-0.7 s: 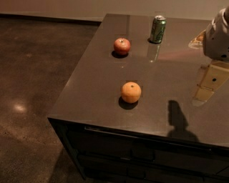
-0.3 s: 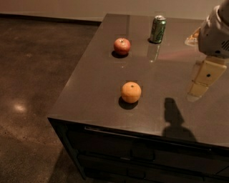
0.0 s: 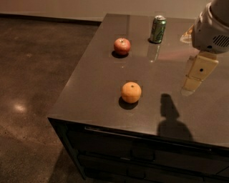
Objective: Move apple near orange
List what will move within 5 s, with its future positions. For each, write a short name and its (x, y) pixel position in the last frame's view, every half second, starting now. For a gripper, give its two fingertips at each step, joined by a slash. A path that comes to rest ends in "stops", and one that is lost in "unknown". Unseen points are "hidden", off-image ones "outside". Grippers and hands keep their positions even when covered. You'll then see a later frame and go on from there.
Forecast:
robot gripper: (185, 94)/(181, 40) (174, 83)/(173, 34) (163, 74)/(166, 31) (153, 66)/(158, 28) (143, 57)/(151, 26) (137, 55)/(147, 28) (132, 53)/(143, 30) (124, 56)/(135, 35) (118, 57)/(128, 38) (115, 56)/(123, 40) (118, 52)/(125, 39)

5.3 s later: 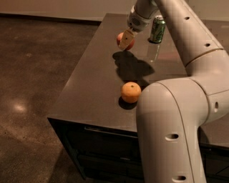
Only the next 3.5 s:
red apple: (125, 41) (137, 43) (146, 53) (153, 66) (161, 79) (159, 87) (156, 91) (154, 92)
robot gripper: (121, 49)/(127, 36) (134, 52)/(139, 37) (145, 62)/(147, 45) (154, 77)/(153, 57) (163, 92)/(159, 69) (162, 99)/(156, 76) (159, 104)/(152, 80) (157, 105)/(150, 81)

